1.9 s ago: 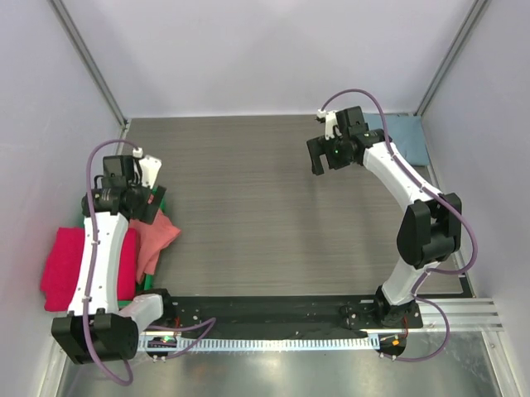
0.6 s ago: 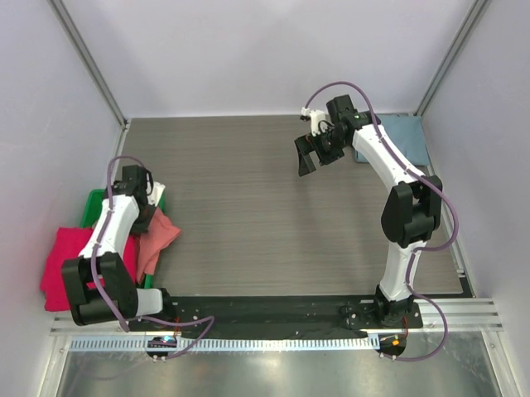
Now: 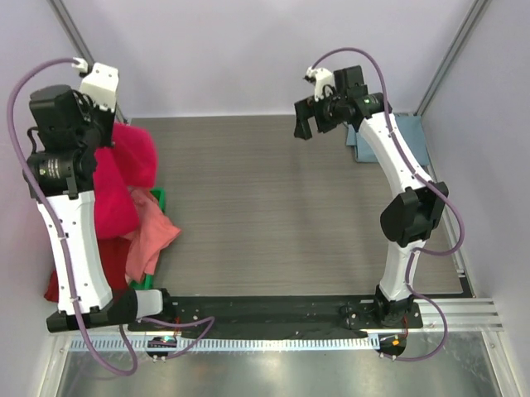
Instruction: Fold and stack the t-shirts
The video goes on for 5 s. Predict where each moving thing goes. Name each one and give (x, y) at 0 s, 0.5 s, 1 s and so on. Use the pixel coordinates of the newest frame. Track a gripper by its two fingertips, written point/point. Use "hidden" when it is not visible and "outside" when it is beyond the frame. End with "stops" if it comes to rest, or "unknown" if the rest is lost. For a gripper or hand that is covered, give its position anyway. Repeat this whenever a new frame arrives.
bright pink t-shirt: (116, 179) (233, 147) (282, 180) (272, 192) (269, 195) (272, 192) (292, 174) (289, 146) (266, 143) (269, 166) (282, 164)
robot's left gripper: (106, 121)/(106, 121) (223, 97)/(223, 97) (257, 124)/(257, 124) (211, 175)/(211, 175) (195, 170)/(209, 180) (197, 168)/(211, 177) (210, 184)/(223, 196) (239, 201)/(251, 214) (187, 166)/(206, 176) (226, 173)/(239, 184) (259, 206)/(270, 218)
robot's right gripper: (295, 135)/(317, 124) (314, 119)/(341, 111) (331, 149)/(357, 134) (329, 215)/(339, 194) (317, 219)/(320, 201) (311, 208)/(311, 207) (302, 121)/(302, 121) (285, 100)/(285, 100) (273, 7)/(273, 7) (287, 102)/(287, 102) (311, 90)/(311, 90)

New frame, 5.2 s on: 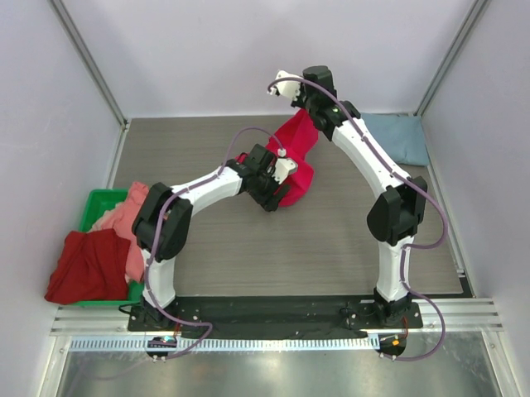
bright pink t-shirt: (286, 162) (286, 165) (286, 164) (274, 163) (252, 172) (285, 215) (287, 212) stops
robot's left gripper: (265, 197)/(276, 209) (269, 199)/(274, 203) (269, 199)/(273, 204) (245, 163)/(245, 163) (205, 164)/(205, 164) (216, 167)/(224, 174) (252, 203)/(257, 215) (255, 235)/(259, 247) (261, 239)/(265, 250) (265, 242)/(265, 242) (268, 240)/(268, 241)
robot's right gripper: (318, 91)/(318, 91) (319, 98)/(319, 98) (320, 98)/(320, 98) (330, 102)/(330, 102) (363, 123)/(363, 123) (334, 145)/(334, 145) (338, 149)/(338, 149) (333, 154)/(333, 154) (334, 161)/(334, 161) (334, 163)/(334, 163) (338, 166)/(338, 166)

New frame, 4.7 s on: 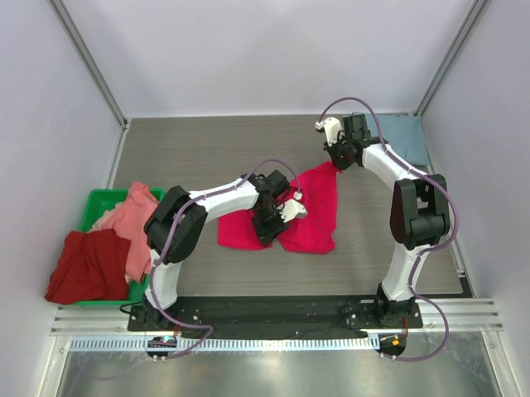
bright pink t-shirt: (287, 213) (290, 210) (314, 196) (330, 190) (327, 190) (318, 187) (309, 184) (301, 194) (295, 219) (293, 228) (294, 229)
robot's left gripper: (265, 240)/(267, 246) (268, 238)/(268, 238) (222, 143)/(223, 144) (259, 218)/(263, 229) (295, 224)/(299, 233) (301, 228)/(302, 230) (269, 186)/(269, 186) (220, 139)/(220, 139) (227, 156)/(227, 156) (232, 167)/(232, 167) (229, 174)/(229, 174)
robot's right gripper: (335, 164)/(335, 164) (343, 162)/(343, 162) (373, 107)/(373, 107) (365, 124)/(365, 124) (369, 130)/(369, 130) (368, 133)/(368, 133) (376, 127)/(376, 127) (385, 119)/(385, 119) (361, 197)/(373, 175) (329, 176)/(338, 167) (313, 157)/(320, 151)

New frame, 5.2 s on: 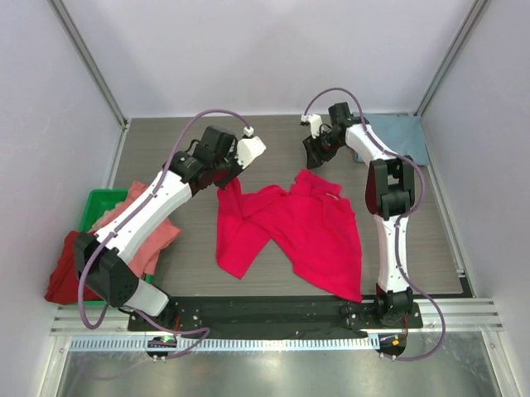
bright pink t-shirt: (294, 229) (294, 229) (294, 229) (294, 229) (292, 217) (292, 184) (297, 142) (304, 154) (312, 205) (291, 221) (284, 206)
robot's left gripper: (228, 174)/(228, 174) (229, 177)/(229, 177) (229, 177)/(229, 177) (229, 176)/(229, 176) (225, 163)/(225, 163) (209, 103)/(209, 103) (168, 81)/(168, 82) (115, 78)/(115, 78) (164, 102)/(164, 102) (213, 149)/(213, 149) (207, 136)/(207, 136)
robot's right gripper: (307, 168)/(314, 162) (301, 171)/(307, 165) (302, 170)/(304, 168) (300, 172)/(301, 171) (312, 159)/(312, 159) (361, 50)/(361, 50) (418, 42)/(418, 42) outside (447, 30)/(447, 30) (351, 121)/(351, 121) (345, 98)/(345, 98)

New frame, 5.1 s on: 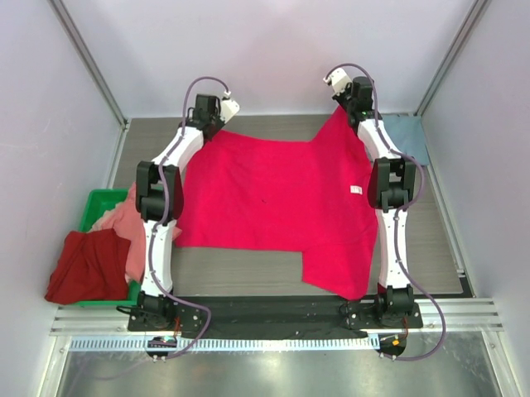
bright pink t-shirt: (284, 200) (283, 197) (283, 197) (283, 200) (284, 206) (285, 212) stops
robot's left gripper: (208, 129)/(208, 129) (210, 132)/(210, 132) (207, 122)/(208, 123) (201, 132)/(201, 132) (200, 145)/(200, 145) (193, 153)/(193, 153) (192, 168)/(192, 169) (182, 168)/(186, 175) (190, 165)/(193, 167) (191, 178)/(195, 180) (190, 176)/(194, 178)
robot's right gripper: (346, 95)/(346, 95) (349, 107)/(349, 107) (359, 100)/(359, 100) (363, 127)/(363, 127) (364, 147)/(364, 147) (368, 169)/(368, 169) (367, 196)/(367, 196) (359, 213)/(364, 208) (333, 193)/(336, 189) (327, 188)/(331, 185) (326, 187)/(327, 187)

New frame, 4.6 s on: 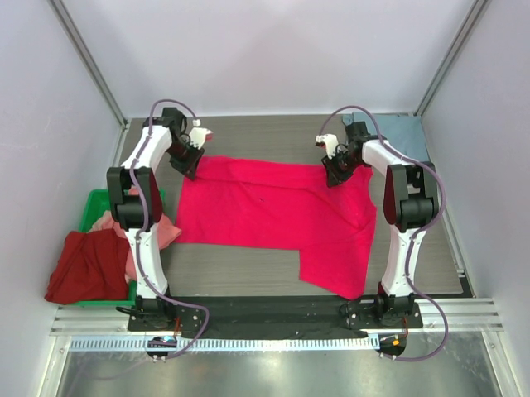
robot's left gripper: (191, 177)/(194, 179) (190, 175)/(193, 177) (186, 175)/(192, 179) (185, 178)/(192, 182) (189, 179)/(192, 180) (193, 180)/(193, 180) (181, 176)/(181, 176) (177, 147)/(188, 152) (179, 160)/(188, 163) stops
robot's right gripper: (327, 186)/(330, 184) (318, 191)/(318, 191) (324, 189)/(328, 186) (347, 173)/(351, 171) (352, 176)/(356, 174) (353, 174)/(357, 172) (355, 173)/(358, 171) (361, 166)/(368, 164) (368, 163)/(375, 161) (372, 167)/(374, 167) (375, 161)/(377, 160)

